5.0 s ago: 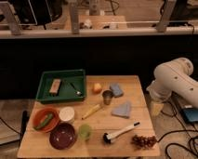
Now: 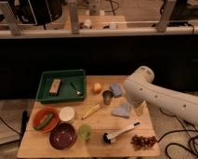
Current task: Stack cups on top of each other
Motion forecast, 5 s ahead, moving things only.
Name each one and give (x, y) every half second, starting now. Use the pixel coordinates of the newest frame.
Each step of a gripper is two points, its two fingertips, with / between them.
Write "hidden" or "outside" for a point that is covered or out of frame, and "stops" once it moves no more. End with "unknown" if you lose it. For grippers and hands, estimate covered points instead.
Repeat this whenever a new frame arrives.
robot's right gripper: (137, 114)/(123, 97) (136, 113)/(120, 97) (136, 110)/(120, 95) (136, 108)/(120, 94) (137, 106)/(120, 93) (137, 102)/(120, 90) (137, 100)/(120, 90) (138, 98)/(120, 88) (139, 96)/(121, 88) (139, 95)/(120, 87) (134, 97)/(115, 91)

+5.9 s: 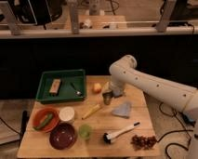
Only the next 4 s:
robot's right gripper: (122, 96)/(102, 94) (117, 98)/(97, 97) (113, 99)/(93, 98) (112, 97)/(93, 97) (113, 99)/(96, 99) (108, 100)/(102, 99) (107, 100)/(105, 100) stops

